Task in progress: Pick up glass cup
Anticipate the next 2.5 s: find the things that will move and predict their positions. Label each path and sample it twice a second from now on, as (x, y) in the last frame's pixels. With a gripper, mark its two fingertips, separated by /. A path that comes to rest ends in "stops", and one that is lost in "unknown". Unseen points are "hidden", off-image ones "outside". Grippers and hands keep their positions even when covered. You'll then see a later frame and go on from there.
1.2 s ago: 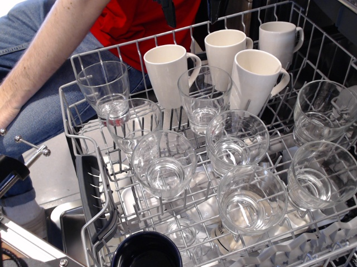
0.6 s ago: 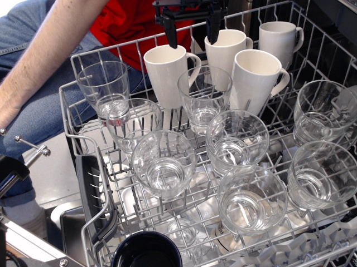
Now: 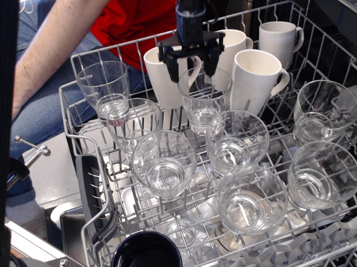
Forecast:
black robot gripper: (175, 82)/(210, 76) (175, 94)/(206, 88) (172, 105)/(198, 98) (175, 109)/(191, 103) (180, 108)/(185, 105) (176, 98)/(184, 95)

